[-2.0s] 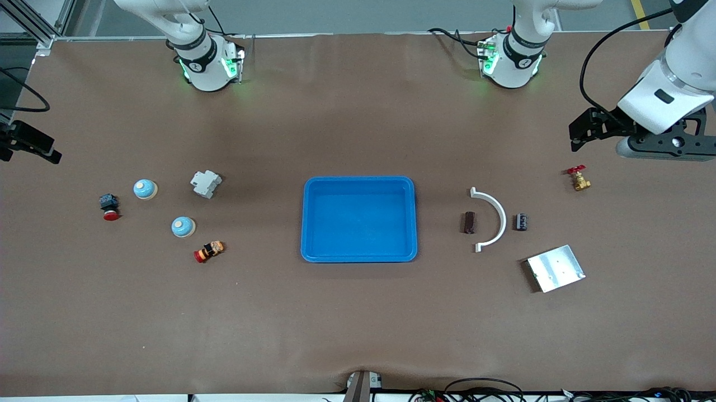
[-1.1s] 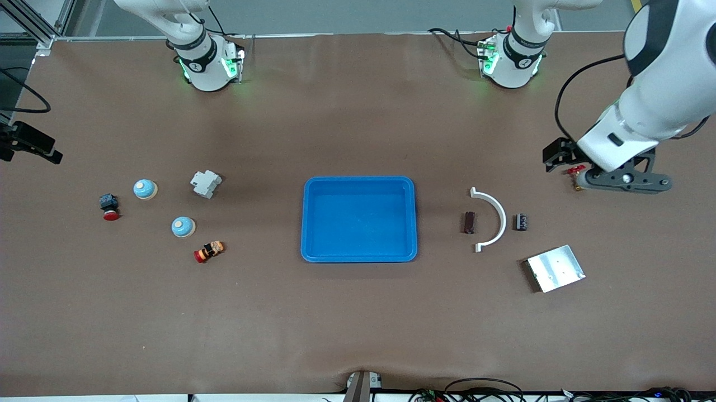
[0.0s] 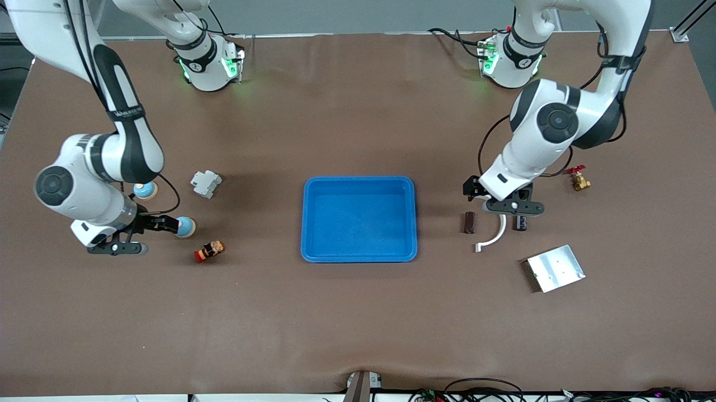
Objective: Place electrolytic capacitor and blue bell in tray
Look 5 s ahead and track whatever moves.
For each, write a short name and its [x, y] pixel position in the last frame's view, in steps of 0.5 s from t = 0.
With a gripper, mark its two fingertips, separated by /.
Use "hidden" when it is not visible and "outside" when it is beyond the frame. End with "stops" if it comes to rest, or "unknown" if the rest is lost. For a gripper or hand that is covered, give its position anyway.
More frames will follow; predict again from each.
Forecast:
blue bell: [182, 227] [182, 227] [182, 227] [182, 227] [182, 227] [190, 227] [214, 226] [240, 225] [286, 212] [316, 202] [325, 198]
dark brown cylindrical capacitor: [469, 222] [469, 222] hidden hidden hidden hidden hidden hidden [409, 247] [398, 242] [390, 237]
robot's left gripper: [471, 199]/[505, 201] [455, 210]/[486, 213] [453, 218]/[483, 221] [452, 222]/[481, 225] [458, 226]/[478, 227] [463, 228]/[472, 228] [459, 239]/[466, 233] [442, 241]/[445, 232] [412, 246]/[412, 236] [395, 245]/[395, 235] [390, 242]/[390, 233]
robot's right gripper: [141, 230]/[173, 230] [156, 228]/[185, 228] [171, 227]/[199, 228] [171, 228]/[198, 229] [171, 229]/[199, 230] [173, 229]/[196, 229] [174, 227]/[194, 228] [233, 225]/[254, 227] [281, 212]/[301, 216] [307, 200]/[326, 205] [317, 194]/[336, 198]

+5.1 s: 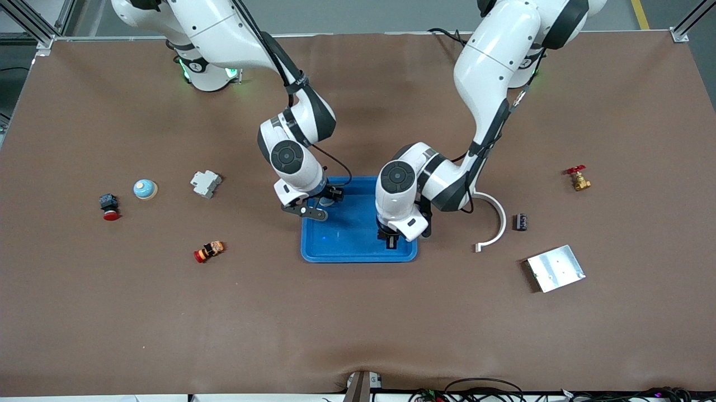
robot's left gripper: [390, 241]/[390, 232] [390, 240]/[390, 231] [389, 245]/[390, 227] [389, 252]/[392, 223] [390, 238]/[409, 214] [397, 238]/[427, 226] [403, 237]/[434, 230] [427, 227]/[460, 223] [471, 214]/[504, 214] [503, 209]/[534, 211] [513, 211]/[544, 214]
robot's right gripper: [318, 194]/[336, 199] [313, 196]/[338, 203] [293, 201]/[320, 210] [210, 213]/[241, 220] [130, 209]/[161, 211] [113, 197]/[143, 198] [117, 192]/[145, 193] [126, 190]/[153, 191] [129, 190]/[156, 191] [131, 190]/[157, 191] [139, 191]/[157, 191]

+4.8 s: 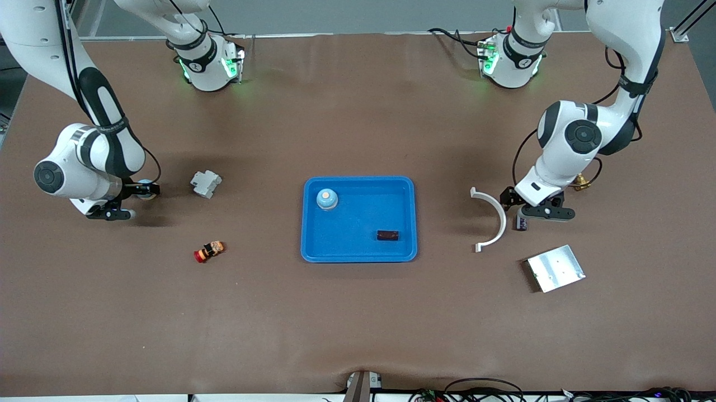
blue bell: [145, 189] [154, 192] [178, 209] [235, 216] [292, 223] [317, 225] [322, 225] stops
black electrolytic capacitor: [520, 222] [520, 222] [520, 222] [520, 222] [520, 222] [523, 223] [528, 225] [531, 230] [504, 228] [470, 223] [439, 214]
robot's left gripper: [508, 209]/[539, 212] [514, 214]/[545, 216] [509, 216]/[539, 219] [510, 217]/[539, 220] [514, 219]/[542, 222] [523, 223]/[534, 224] [526, 227]/[537, 228] [530, 230]/[542, 231] [498, 232]/[509, 228] [459, 227]/[466, 218] [432, 218]/[435, 207]
robot's right gripper: [135, 190]/[157, 191] [142, 190]/[161, 190] [167, 211]/[187, 210] [257, 220]/[278, 223] [299, 225]/[319, 230] [310, 220]/[329, 225] [312, 222]/[332, 227] [308, 221]/[336, 228] [252, 228]/[283, 236] [146, 216]/[181, 218] [69, 185]/[109, 183]

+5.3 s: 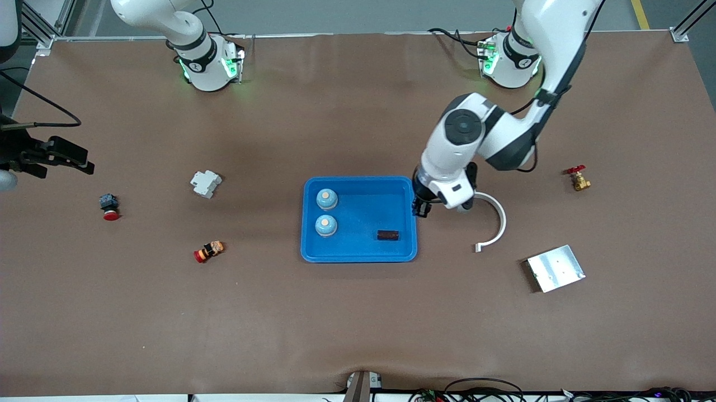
black electrolytic capacitor: [422, 209] [395, 207] [390, 206] [389, 210] [388, 212] [385, 209] [384, 209] [386, 211] stops
robot's left gripper: [416, 212]/[418, 202] [394, 208]/[395, 198] [392, 206]/[393, 196] [391, 209]/[392, 199] [390, 211]/[391, 201] [387, 208]/[388, 198] [388, 209]/[389, 199] [389, 210]/[390, 200] [389, 220]/[391, 194] stops
robot's right gripper: [48, 174]/[91, 170] [50, 175]/[94, 171] [51, 173]/[94, 170] [52, 175]/[96, 171] [32, 168]/[78, 166] [28, 161]/[73, 162] [15, 148]/[60, 150] [22, 150]/[67, 152] [20, 152]/[65, 154] [18, 158]/[63, 160] [18, 159]/[63, 162]

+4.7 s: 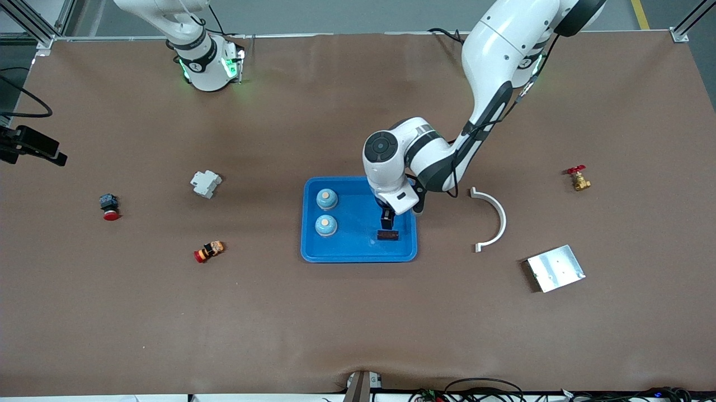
robot's left gripper: [390, 224]/[394, 197] [383, 223]/[397, 198] [389, 223]/[414, 204] [412, 234]/[443, 220] [451, 247]/[487, 240] [490, 247]/[528, 243] [534, 227]/[575, 225] [567, 200]/[612, 201] [586, 187]/[633, 188] [591, 178]/[639, 182] [589, 176]/[638, 180]

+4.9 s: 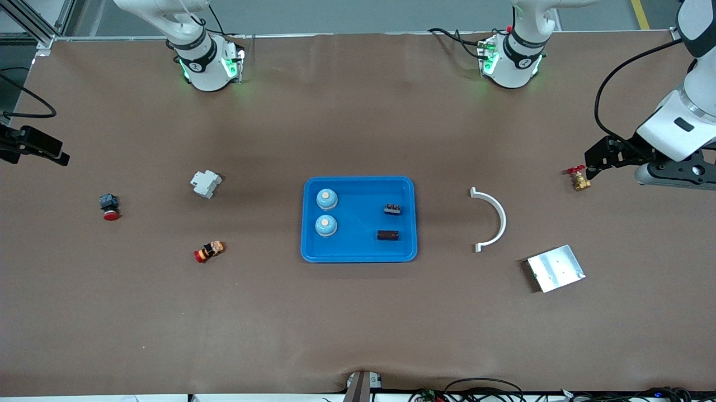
robot's left gripper: [590, 176]/[638, 181] [577, 164]/[624, 169] [571, 163]/[618, 168] [568, 162]/[615, 167] [565, 164]/[612, 170] stops

